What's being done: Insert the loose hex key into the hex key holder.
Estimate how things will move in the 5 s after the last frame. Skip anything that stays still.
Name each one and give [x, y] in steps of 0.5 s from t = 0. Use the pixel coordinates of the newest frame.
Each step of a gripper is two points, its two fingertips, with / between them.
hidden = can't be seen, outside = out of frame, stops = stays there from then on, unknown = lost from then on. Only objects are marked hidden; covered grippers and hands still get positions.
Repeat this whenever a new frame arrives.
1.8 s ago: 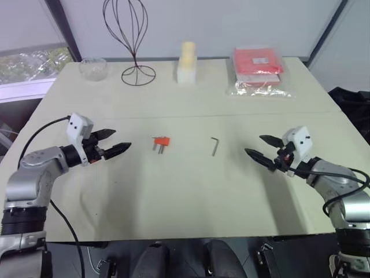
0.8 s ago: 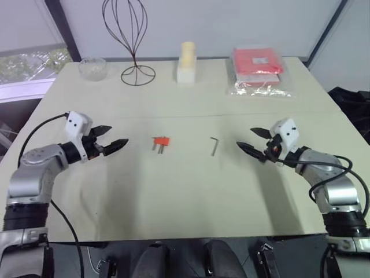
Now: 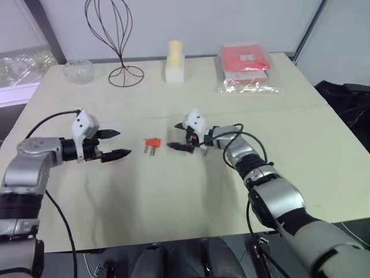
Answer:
orange hex key holder: [153, 144] [150, 144] [151, 144] [150, 144] [150, 145] [151, 145] [158, 137] [164, 104] [167, 95] stops
left gripper: [121, 133]/[132, 151] [116, 140]/[131, 156] [118, 142]/[134, 157] [121, 144]/[137, 159] [122, 146]/[138, 162] [123, 147]/[139, 163] [123, 138]/[139, 152] [129, 102]/[142, 116] [151, 90]/[161, 104] [166, 87]/[175, 101] [169, 89]/[177, 98]
right gripper: [166, 144]/[174, 126] [153, 152]/[161, 132] [149, 150]/[157, 130] [150, 150]/[158, 131] [151, 149]/[157, 136] [151, 148]/[155, 139] [159, 139]/[160, 130] [169, 109]/[168, 97] [173, 102]/[171, 89] stops

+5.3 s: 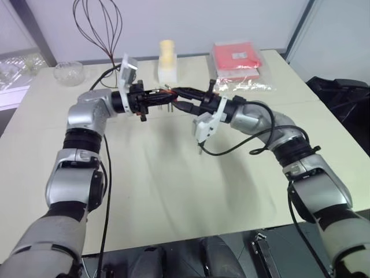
orange hex key holder: [166, 97] [166, 98] [163, 108] [165, 122] [165, 132] [163, 139] [163, 139] [166, 134] [181, 118] [189, 116] [193, 114]
metal hex key: [202, 145] [202, 145] [204, 145] [209, 145] [210, 147] [212, 148] hidden hidden [205, 76] [201, 86] [197, 89]
left gripper: [171, 91]/[177, 96] [171, 92]/[177, 97] [169, 104]/[173, 108] [172, 118]/[176, 121] [171, 128]/[175, 132] [170, 136]/[173, 140] [169, 136]/[173, 140] [172, 131]/[175, 135] [187, 115]/[191, 119] [194, 113]/[198, 116] [198, 111]/[202, 115]
right gripper: [172, 103]/[171, 89] [171, 112]/[171, 91] [189, 111]/[200, 83] [192, 137]/[207, 123] [196, 143]/[208, 129] [198, 146]/[208, 134] [199, 141]/[205, 135] [201, 119]/[203, 117] [202, 66]/[205, 65] [199, 76]/[201, 75] [195, 81]/[198, 79]

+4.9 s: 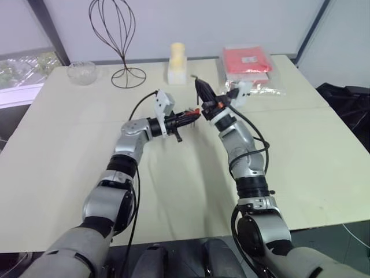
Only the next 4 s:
orange hex key holder: [191, 115] [191, 114] [189, 113] [187, 115] [190, 119] [190, 116] [187, 111] [186, 119] [180, 137]
metal hex key: [197, 89] [196, 90] [196, 92] [195, 97] [195, 103] [197, 98] [192, 112] [191, 121] [185, 141]
left gripper: [197, 112]/[201, 115] [196, 110]/[201, 114] [195, 110]/[199, 112] [193, 112]/[197, 115] [195, 116]/[199, 119] [195, 113]/[199, 116] [192, 108]/[197, 111] [191, 116]/[196, 119] [185, 134]/[189, 137]
right gripper: [195, 80]/[198, 79] [196, 81]/[198, 80] [196, 83]/[199, 81] [195, 87]/[198, 86] [192, 93]/[194, 92] [197, 90]/[199, 88] [193, 103]/[210, 96] [184, 138]/[198, 123] [193, 166]/[205, 147]

